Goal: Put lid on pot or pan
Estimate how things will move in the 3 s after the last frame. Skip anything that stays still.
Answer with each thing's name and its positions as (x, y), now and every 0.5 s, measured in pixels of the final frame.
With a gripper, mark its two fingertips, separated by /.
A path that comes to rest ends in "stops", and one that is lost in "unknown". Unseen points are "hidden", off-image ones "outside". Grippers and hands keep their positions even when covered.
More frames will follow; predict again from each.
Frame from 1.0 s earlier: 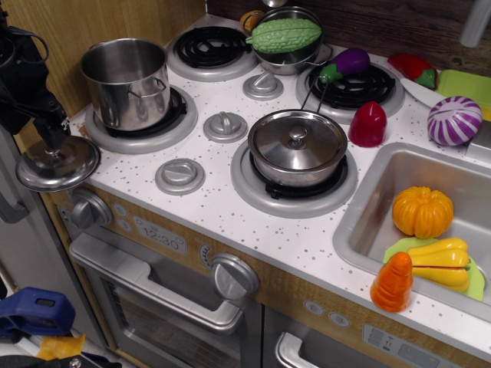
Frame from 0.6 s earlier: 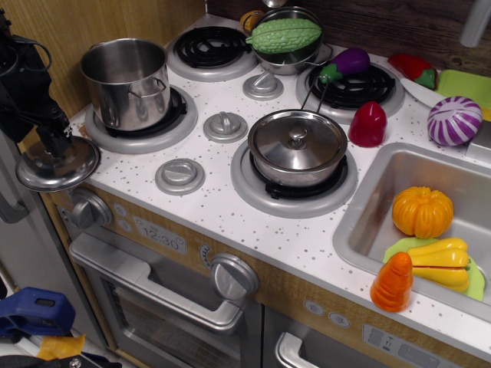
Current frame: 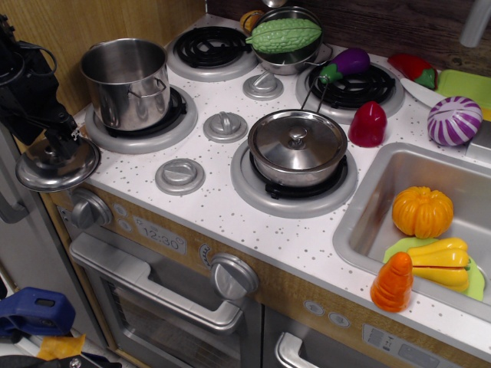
round steel pot lid: (58, 163) (58, 163) (58, 164) (52, 158) (52, 127) (70, 80) (94, 39)
black robot gripper: (65, 159)/(49, 143) (61, 162)/(49, 148) (57, 164)/(49, 153) (50, 157)/(43, 146) (51, 127)/(43, 117) (71, 78)/(62, 69) (97, 36)/(87, 28)

